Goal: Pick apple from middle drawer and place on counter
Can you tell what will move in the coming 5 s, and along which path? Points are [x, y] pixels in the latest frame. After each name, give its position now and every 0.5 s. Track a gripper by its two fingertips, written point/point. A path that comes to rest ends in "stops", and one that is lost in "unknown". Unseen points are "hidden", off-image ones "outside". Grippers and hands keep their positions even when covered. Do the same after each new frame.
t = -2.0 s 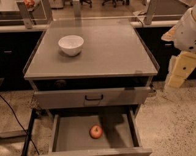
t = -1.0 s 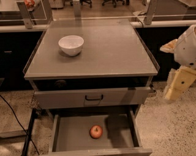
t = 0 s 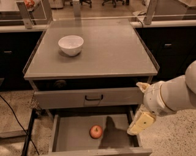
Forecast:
robot gripper: [130, 133]/[137, 84] [127, 135]/[133, 87] [121, 141]/[126, 95] [114, 148]/[119, 104] [108, 153]/[113, 112] [103, 155]/[105, 120] [104, 155]/[107, 119] [104, 151]/[107, 119] [103, 142]/[107, 120] [102, 143]/[107, 118] [99, 144]/[105, 119]

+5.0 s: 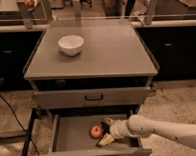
red apple: [96, 132] [96, 132] [96, 132] [96, 132] [96, 131] [96, 132] [96, 132] [95, 131] [95, 127] [98, 117] [98, 111]
robot gripper: [99, 144]/[105, 119] [96, 146]/[102, 120] [94, 145]/[100, 120] [92, 142]/[98, 120] [92, 138]/[96, 123] [92, 138]/[95, 124] [92, 139]/[94, 124] [91, 138]/[93, 122] [92, 136]/[92, 118] [95, 127]/[94, 108] [95, 122]/[94, 101]

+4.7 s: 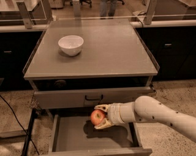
red apple: [98, 117] [98, 108] [99, 98] [100, 89] [99, 72] [95, 55] [92, 45] [94, 46] [95, 48] [95, 50] [95, 52]
robot gripper: [95, 127]/[95, 108] [96, 119]/[93, 97] [96, 111]/[93, 87] [96, 102]/[95, 78] [94, 84]/[94, 61] [90, 65]/[93, 45] [86, 55]/[90, 35] [87, 54]/[92, 35] [88, 54]/[93, 38] [88, 55]/[94, 41] [88, 57]/[94, 44]

